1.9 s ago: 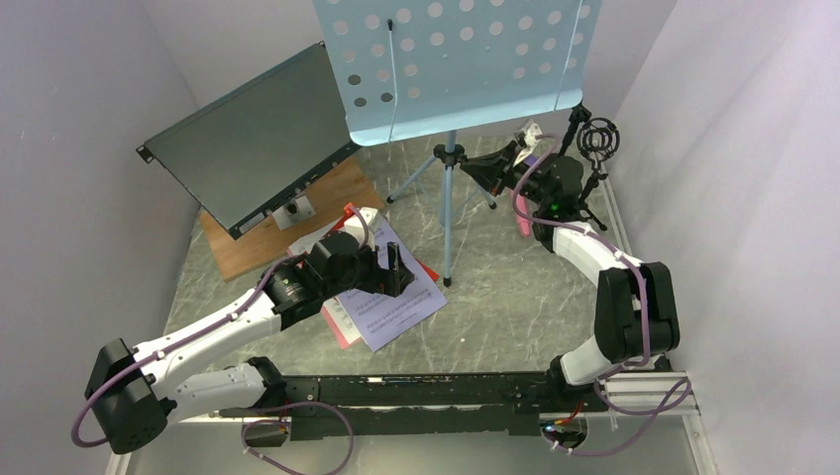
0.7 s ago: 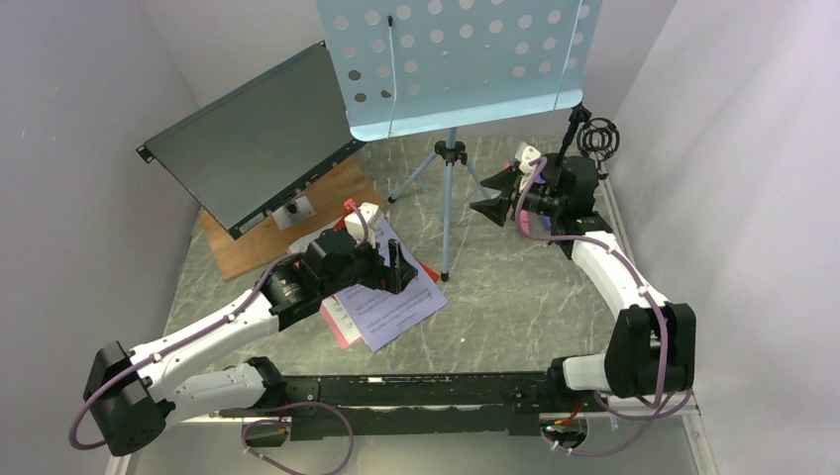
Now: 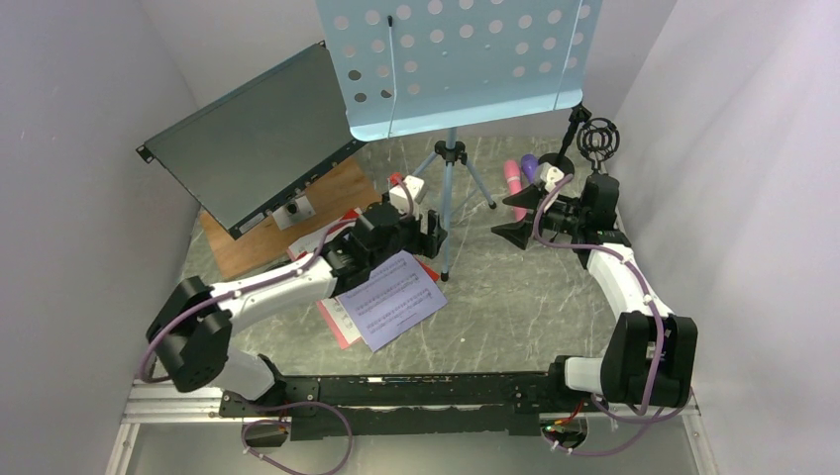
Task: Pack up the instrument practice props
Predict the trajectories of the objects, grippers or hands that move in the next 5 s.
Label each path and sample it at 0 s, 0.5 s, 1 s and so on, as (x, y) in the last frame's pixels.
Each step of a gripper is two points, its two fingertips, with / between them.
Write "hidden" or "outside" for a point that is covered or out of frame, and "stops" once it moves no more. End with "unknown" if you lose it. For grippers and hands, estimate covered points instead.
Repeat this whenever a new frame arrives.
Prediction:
light blue music stand: (455, 105) (455, 105) (455, 105) (471, 109) (483, 114) (491, 118) stops
robot's left gripper: (417, 220)/(446, 232) (431, 199)/(456, 205) (446, 197)/(450, 198) (452, 203)/(457, 204) (457, 208)/(461, 210) (459, 210)/(463, 212) stops
robot's right gripper: (492, 228)/(503, 201) (494, 229)/(504, 203) (494, 231)/(504, 206) (495, 233)/(506, 206) (494, 235)/(505, 207) (491, 229)/(501, 206) (476, 227)/(486, 205) (479, 220)/(490, 195) (468, 215)/(475, 198) (470, 208)/(472, 204) (469, 211)/(470, 208)

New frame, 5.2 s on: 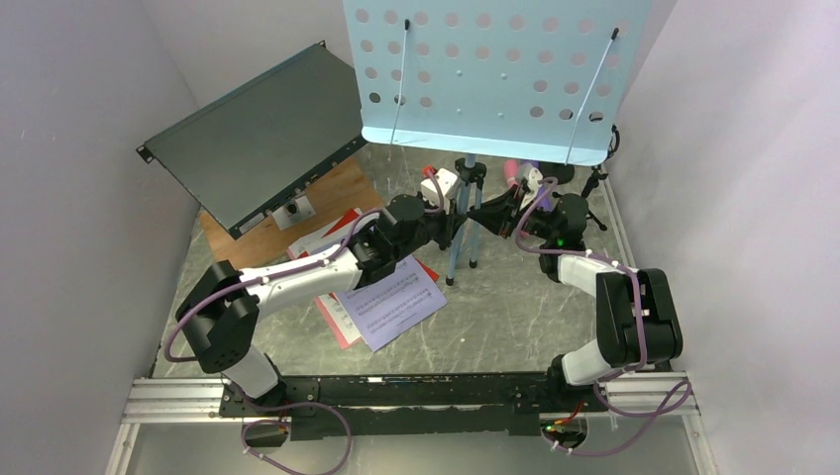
light blue music stand: (490, 115) (470, 132) (485, 133) (483, 134) (483, 134) (483, 134) (483, 133) (484, 133) (484, 132) (479, 125) (474, 119)
robot's left gripper: (463, 213)/(467, 216) (457, 221)/(461, 224) (454, 215)/(467, 223) (442, 220)/(464, 237) (450, 229)/(477, 262) (448, 191)/(483, 223) (452, 164)/(486, 183) (455, 153)/(481, 164) (463, 156)/(479, 163) (469, 155)/(477, 158) (472, 150)/(480, 153)

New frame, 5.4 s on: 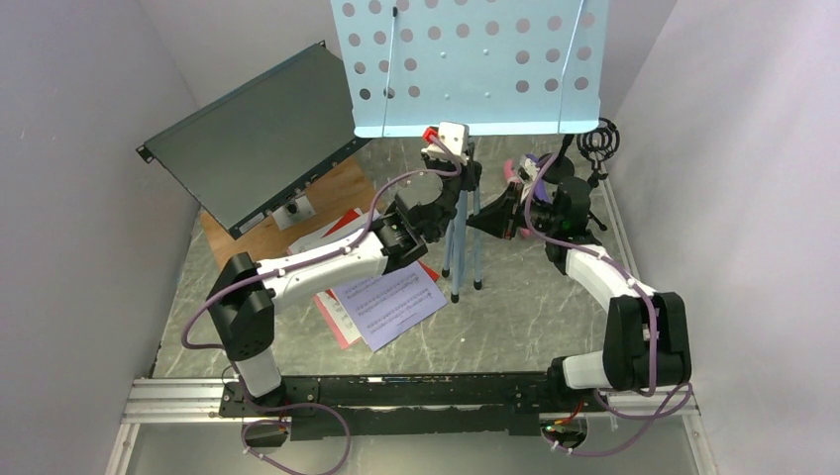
light blue music stand: (471, 114) (481, 127) (479, 153) (482, 185) (473, 200) (465, 214) stops
robot's left gripper: (465, 142)/(473, 143) (472, 146)/(480, 148) (473, 168)/(480, 169) (476, 187)/(482, 188) (480, 194)/(480, 194) (457, 202)/(469, 205) (426, 239)/(449, 248) (406, 244)/(435, 256) (382, 212)/(417, 226) (363, 173)/(402, 189) (342, 175)/(383, 191)
robot's right gripper: (467, 219)/(469, 216) (468, 233)/(469, 231) (468, 251)/(469, 251) (471, 259)/(472, 261) (478, 258)/(480, 260) (473, 269)/(475, 271) (470, 269)/(473, 270) (488, 245)/(505, 239) (552, 179)/(586, 163) (564, 158)/(603, 149) (570, 156)/(611, 150)

